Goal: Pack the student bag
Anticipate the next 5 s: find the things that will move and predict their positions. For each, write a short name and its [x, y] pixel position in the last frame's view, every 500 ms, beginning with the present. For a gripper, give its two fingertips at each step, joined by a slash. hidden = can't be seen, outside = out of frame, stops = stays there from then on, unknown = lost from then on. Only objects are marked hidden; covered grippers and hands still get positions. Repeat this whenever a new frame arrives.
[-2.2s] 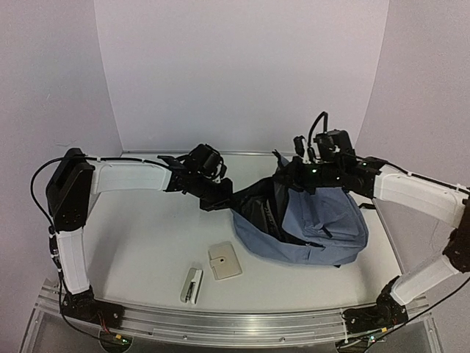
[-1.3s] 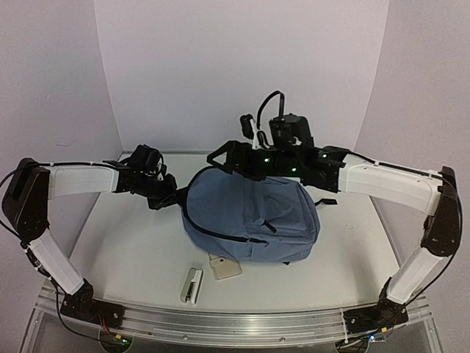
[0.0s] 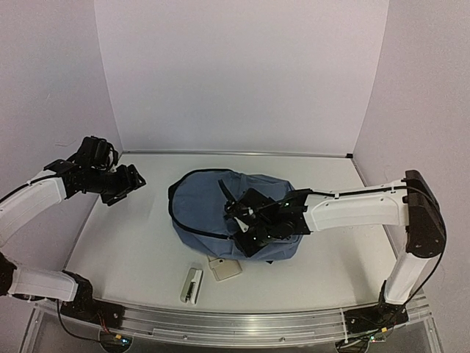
robot's left gripper: [126, 194]/[144, 183] [124, 193]/[143, 181] [129, 203]/[146, 191] [151, 220]/[166, 208] [184, 236]/[199, 229] [212, 242]/[233, 233] [220, 251]/[236, 245] [223, 247]/[227, 245] [224, 246]/[224, 246] [224, 246]/[224, 246] [213, 243]/[213, 243]
robot's right gripper: [239, 245]/[249, 238] [245, 239]/[245, 239] [226, 247]/[226, 247] [208, 250]/[211, 249] [210, 214]/[236, 208] [272, 199]/[301, 203] [279, 199]/[307, 204] [282, 201]/[310, 207] [285, 227]/[307, 234] [286, 233]/[295, 238] [289, 235]/[290, 235]

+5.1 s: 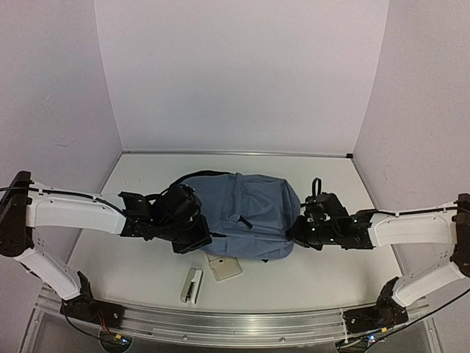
blue backpack: [236, 215] [235, 213] [238, 211] [241, 210] [244, 210] [245, 210] stops
robot's left gripper: [209, 241]/[210, 241] [195, 230]/[195, 230] [192, 223]/[193, 223] [180, 212]/[180, 212] [184, 210]/[184, 210] [185, 210]/[185, 210] [186, 211]/[186, 211] [184, 210]/[184, 210] [187, 197]/[187, 197] [197, 199]/[197, 198] [183, 203]/[183, 203]
robot's right gripper: [289, 233]/[290, 233] [292, 226]/[292, 226] [295, 222]/[295, 222] [303, 220]/[303, 220] [297, 203]/[320, 205] [229, 196]/[250, 186] [194, 223]/[209, 208] [199, 215]/[199, 214] [212, 219]/[212, 218] [228, 222]/[229, 222] [254, 212]/[282, 221]

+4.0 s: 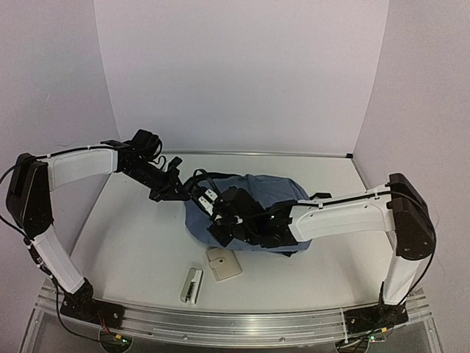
blue backpack: [248, 213] [247, 212] [247, 212] [247, 211] [245, 206] [243, 201] [241, 197] stops
robot's left gripper: [188, 197]/[188, 197] [197, 198]/[197, 198] [183, 203]/[183, 203] [184, 198]/[184, 198] [185, 199]/[185, 198] [199, 203]/[199, 203] [233, 209]/[234, 209] [234, 207]/[234, 207] [234, 209]/[234, 209] stops
robot's right gripper: [213, 219]/[213, 218] [228, 223]/[231, 221] [257, 212]/[285, 223] [284, 229]/[302, 245] [299, 227]/[310, 235] [300, 201]/[301, 201] [286, 161]/[308, 166] [259, 191]/[273, 180] [237, 218]/[247, 204] [234, 221]/[240, 209] [240, 214]/[240, 213]

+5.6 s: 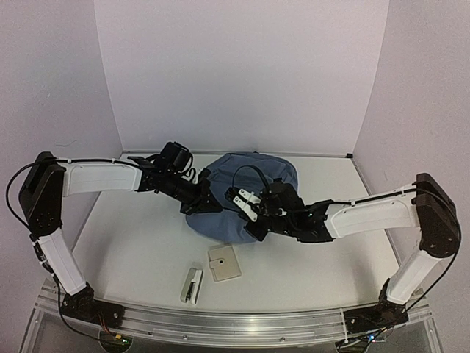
blue backpack: [241, 197] [241, 197] [241, 197] [241, 197] [241, 198] [242, 198] [244, 199] [248, 206] [247, 210] stops
robot's left gripper: [221, 209]/[221, 209] [199, 203]/[199, 202] [187, 197]/[187, 197] [192, 199]/[192, 199] [202, 204]/[202, 204] [201, 204]/[201, 204] [194, 202]/[194, 202] [197, 197]/[198, 197] [200, 204]/[200, 204] [203, 211]/[203, 211] [194, 209]/[194, 209]
robot's right gripper: [242, 214]/[242, 213] [241, 213]/[242, 213] [242, 214]/[242, 213] [238, 215]/[251, 200] [207, 220]/[220, 201] [205, 219]/[213, 207] [217, 213]/[218, 212] [237, 218]/[238, 217] [249, 227]/[263, 211] [208, 212]/[226, 198] [196, 222]/[211, 209]

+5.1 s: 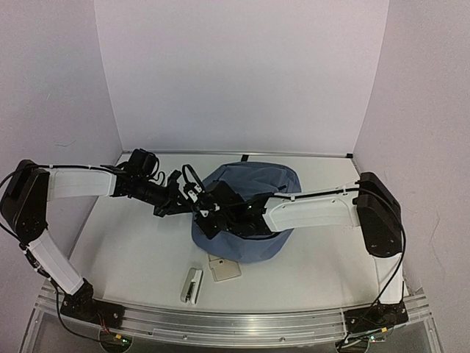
blue backpack: [246, 211] [249, 212] [251, 216] [253, 220] [253, 220] [255, 215] [260, 209] [266, 203] stops
robot's left gripper: [193, 209]/[193, 209] [197, 207]/[197, 207] [209, 210]/[209, 210] [219, 228]/[219, 228] [218, 226]/[219, 226] [218, 227]/[218, 227] [249, 221]/[249, 221] [267, 212]/[267, 211] [270, 214]/[270, 214] stops
robot's right gripper: [200, 218]/[206, 213] [212, 216]/[212, 215] [230, 228]/[242, 217] [273, 207]/[300, 212] [292, 230]/[313, 243] [294, 239]/[295, 239] [314, 200]/[314, 200] [327, 166]/[342, 178] [299, 196]/[310, 215] [281, 209]/[291, 227] [283, 213]/[287, 221]

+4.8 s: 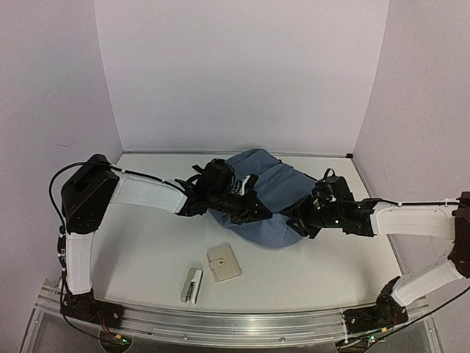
blue backpack: [268, 200] [268, 200] [269, 200] [270, 199] [270, 199] [267, 199] [266, 200] [264, 201] [263, 203] [262, 205] [260, 207]
robot's left gripper: [271, 216]/[271, 216] [270, 217]/[270, 217] [264, 219]/[264, 219] [249, 212]/[249, 212] [244, 208]/[244, 208] [238, 204]/[238, 204] [235, 206]/[235, 205] [237, 205]/[237, 205] [236, 204]/[236, 204] [234, 205]/[234, 205] [223, 206]/[223, 206]
robot's right gripper: [283, 212]/[288, 222] [286, 220]/[286, 220] [297, 221]/[298, 221] [302, 221]/[302, 222] [303, 219]/[303, 220] [297, 199]/[306, 207] [253, 201]/[270, 195] [244, 215]/[257, 204] [246, 219]/[247, 218] [242, 223]/[243, 223] [239, 227]/[240, 226]

